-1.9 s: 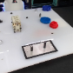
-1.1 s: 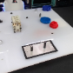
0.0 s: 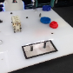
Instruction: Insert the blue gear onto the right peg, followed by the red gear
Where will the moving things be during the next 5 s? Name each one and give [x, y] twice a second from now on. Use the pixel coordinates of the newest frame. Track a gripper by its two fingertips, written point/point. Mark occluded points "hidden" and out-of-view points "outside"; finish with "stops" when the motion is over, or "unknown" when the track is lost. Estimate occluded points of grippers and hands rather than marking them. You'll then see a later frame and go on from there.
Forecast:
blue gear: [46, 20] [46, 20] [46, 20] [46, 20] [47, 20] [48, 19] [52, 17] [55, 16] [59, 15] [58, 21] [57, 27]
robot gripper: [35, 8]/[52, 7] [37, 14]/[53, 12] [39, 19]/[54, 17] [40, 23]/[54, 20] [42, 23]/[53, 20] [44, 21]/[54, 19] [46, 20]/[57, 18] [49, 19]/[61, 17] [52, 18]/[65, 16] [51, 25]/[65, 22] [50, 31]/[65, 28]

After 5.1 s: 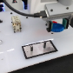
blue gear: [57, 28] [53, 35] [47, 40] [46, 42] [46, 45] [46, 47] [45, 47] stops
robot gripper: [50, 31]/[65, 28] [45, 39]/[61, 36] [40, 44]/[56, 41] [38, 46]/[54, 43] [38, 49]/[54, 46] [38, 52]/[55, 49] [38, 42]/[61, 37] [41, 31]/[61, 27] [46, 27]/[64, 23] [52, 24]/[68, 22] [51, 27]/[67, 24]

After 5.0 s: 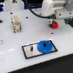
red gear: [54, 25] [54, 25] [54, 25] [55, 25] [52, 24] [50, 23] [49, 25] [50, 31] [51, 36] [50, 41] [50, 42]
robot gripper: [51, 27]/[67, 24] [47, 27]/[62, 25] [47, 28]/[60, 25] [50, 27]/[59, 26] [48, 27]/[57, 25] [45, 26]/[56, 24] [44, 28]/[55, 26] [44, 35]/[56, 32] [45, 41]/[57, 38] [45, 45]/[57, 42] [44, 45]/[56, 43]

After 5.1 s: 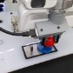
red gear: [50, 42] [49, 40] [49, 38] [49, 40] [50, 43] [49, 42] [47, 43] [48, 43] [47, 40] [47, 37] [48, 41]
robot gripper: [44, 45]/[56, 43] [44, 44]/[56, 41] [44, 42]/[56, 40] [43, 44]/[55, 41] [44, 46]/[56, 44] [43, 46]/[56, 43] [42, 46]/[54, 44] [42, 46]/[55, 43] [42, 43]/[54, 41] [41, 40]/[53, 38] [42, 44]/[54, 41]

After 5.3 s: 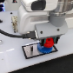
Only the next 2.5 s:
red gear: [49, 43] [49, 41] [50, 40] [48, 42] [48, 40] [47, 43]
robot gripper: [43, 46]/[55, 43] [43, 44]/[56, 42] [43, 43]/[56, 41] [43, 45]/[55, 43] [42, 43]/[54, 41] [41, 47]/[53, 44]

